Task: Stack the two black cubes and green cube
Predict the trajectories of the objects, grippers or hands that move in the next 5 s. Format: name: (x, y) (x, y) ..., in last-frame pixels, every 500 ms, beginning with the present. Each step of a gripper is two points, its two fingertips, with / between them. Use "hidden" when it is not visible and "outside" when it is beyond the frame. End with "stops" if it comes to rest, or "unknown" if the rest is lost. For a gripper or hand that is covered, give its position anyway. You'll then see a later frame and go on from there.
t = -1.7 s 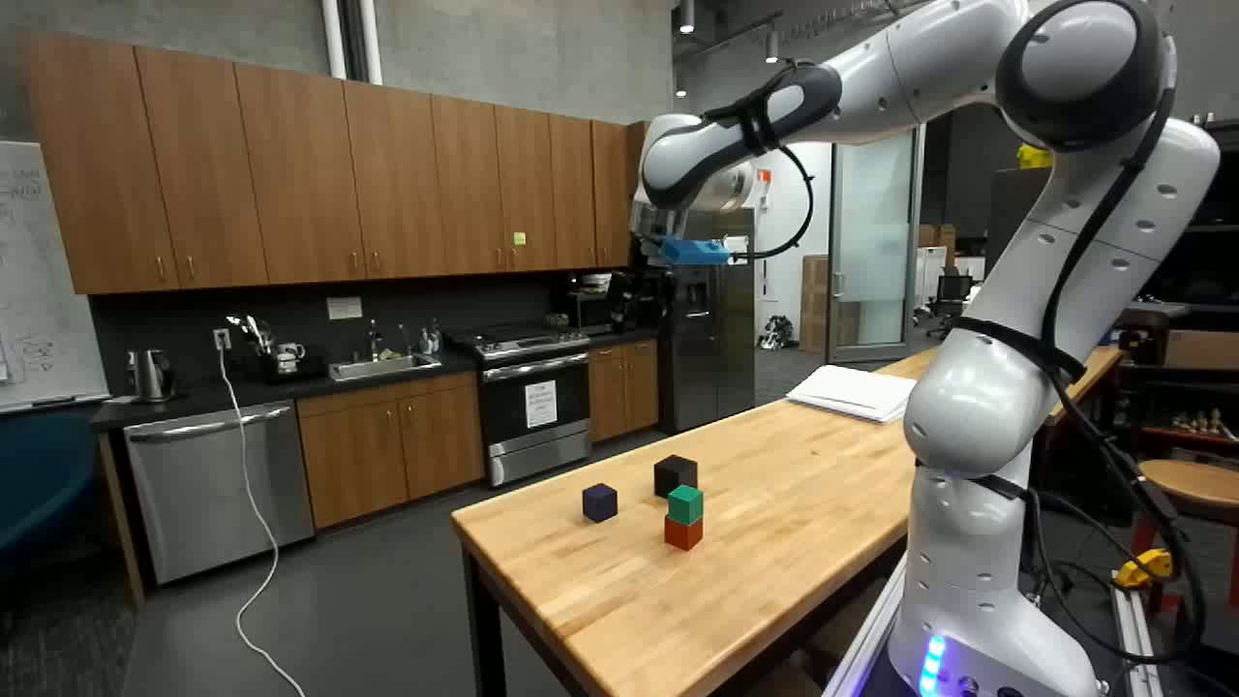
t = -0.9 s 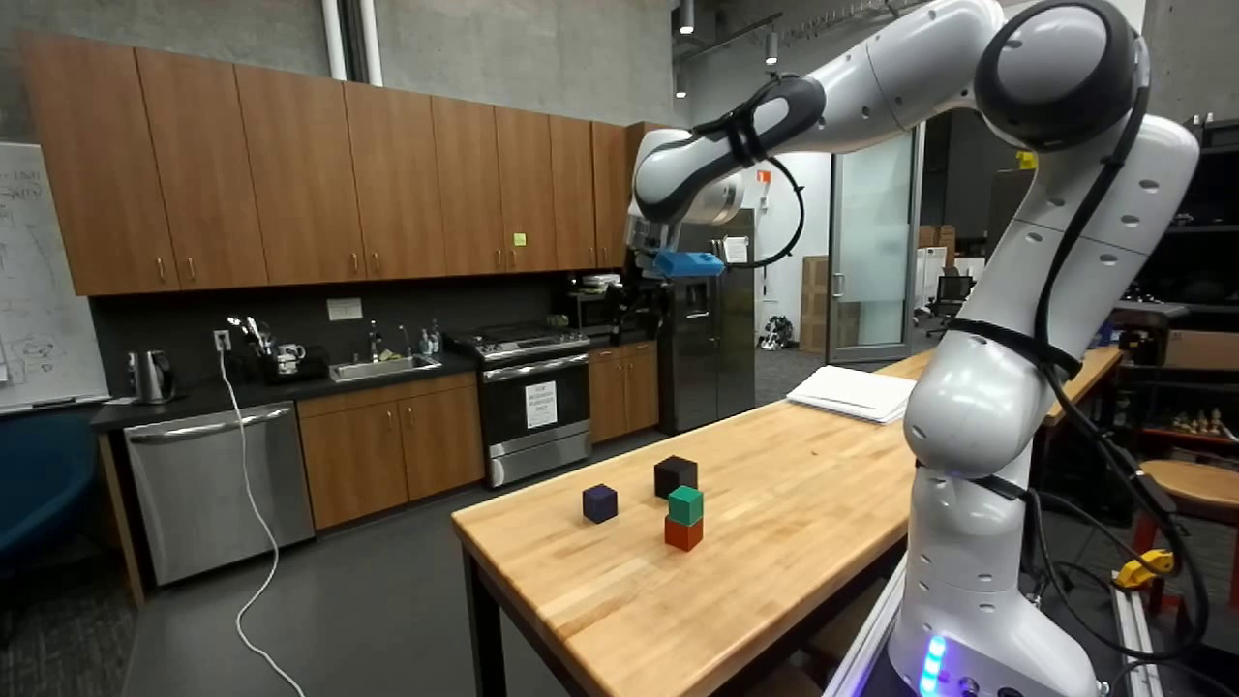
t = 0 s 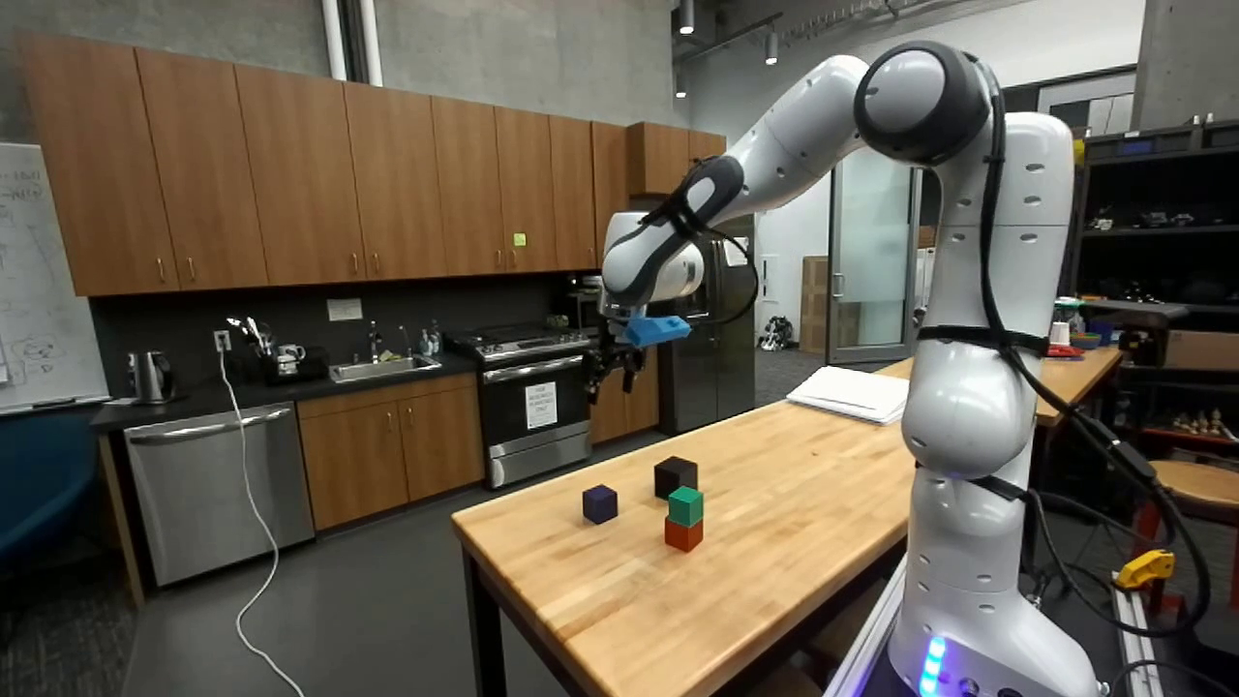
dark navy cube: (600, 503) (600, 503) (600, 503) (600, 503) (600, 503) (600, 503) (602, 503) (613, 469) (632, 452) (653, 435) (665, 432)
gripper: (626, 392)/(594, 403) (619, 416)/(588, 427) (611, 432)/(578, 443) (607, 455)/(575, 467) (607, 476)/(575, 489) (613, 492)/(583, 506) (610, 499)/(592, 508) (620, 469)/(604, 477) (642, 441)/(632, 449) (665, 427)/(657, 435) (668, 430)/(659, 439)

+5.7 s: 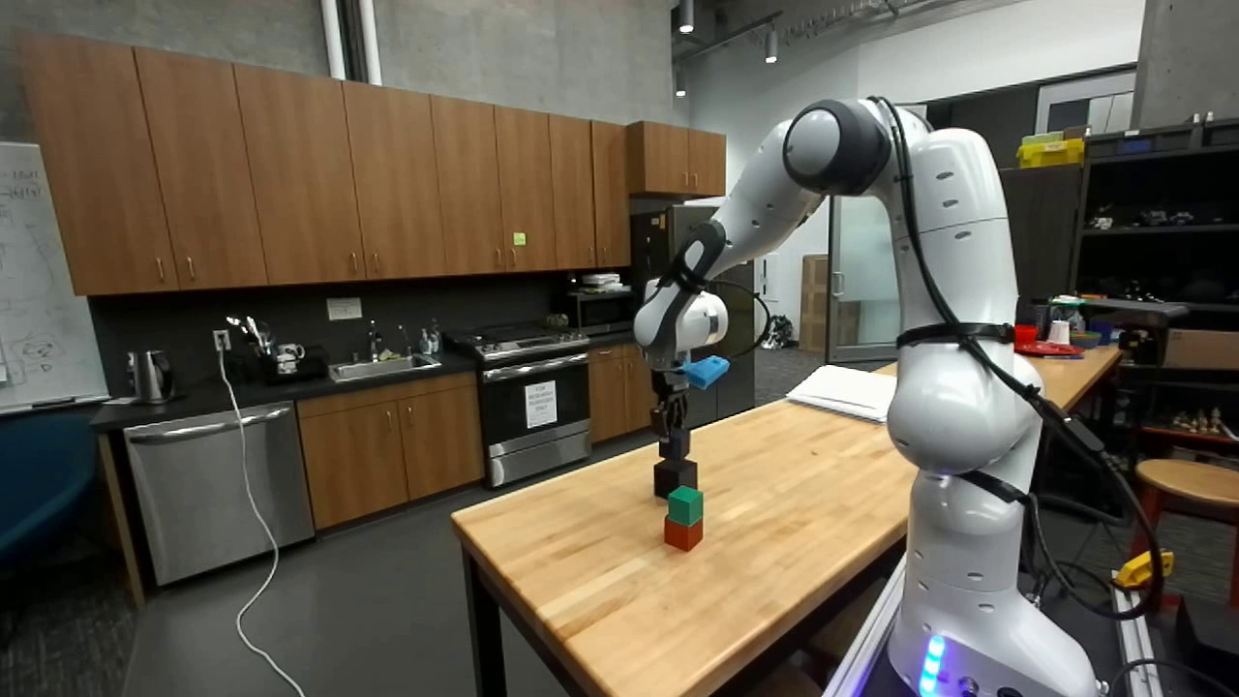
gripper: (678, 442)/(668, 452) (682, 449)/(671, 458) (681, 450)/(669, 458) (682, 445)/(665, 456) (676, 429)/(653, 443) (671, 422)/(645, 436) (675, 449)/(648, 466) (690, 477)/(662, 494) (696, 490)/(668, 507) (696, 501)/(680, 514) (690, 486)/(678, 496)

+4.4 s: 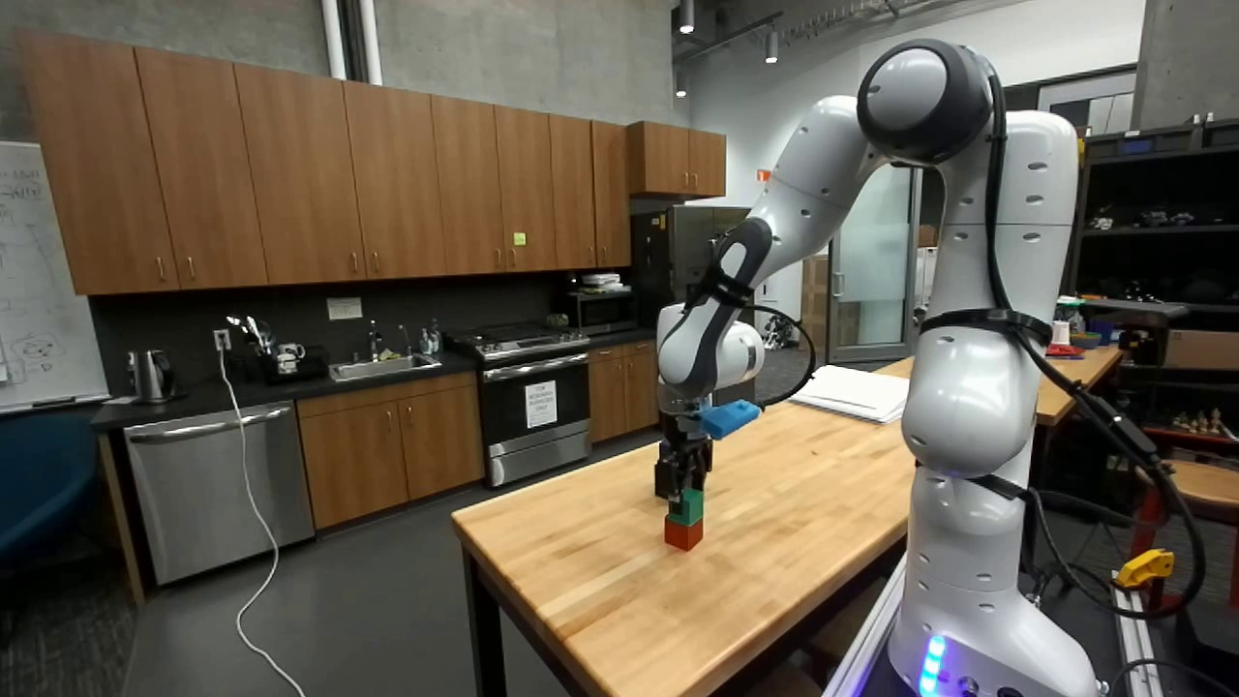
green cube: (685, 505) (681, 495) (678, 451) (678, 425) (677, 403) (676, 412) (677, 422) stops
gripper: (697, 500)/(678, 514) (691, 492)/(679, 502) (689, 447)/(678, 456) (688, 407)/(677, 415) (687, 399)/(677, 406) (684, 409)/(675, 415) (685, 420)/(676, 426) stops

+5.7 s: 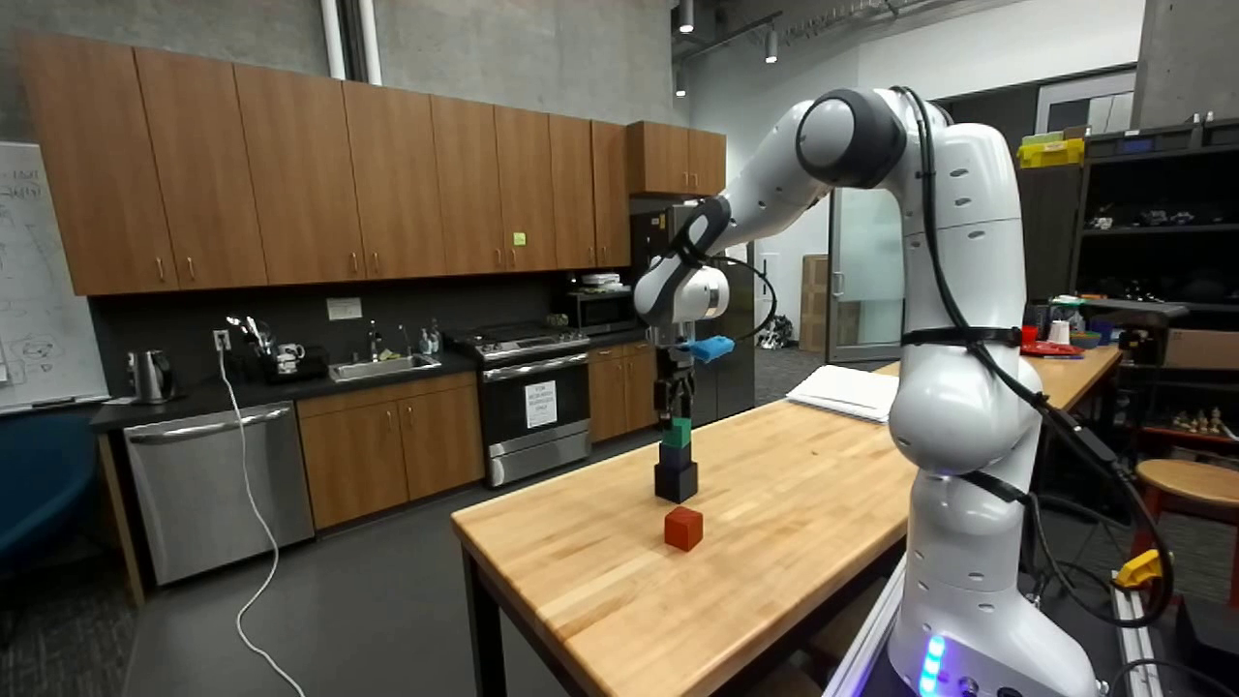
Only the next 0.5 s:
gripper: (687, 418)/(670, 430) (682, 394)/(662, 405)

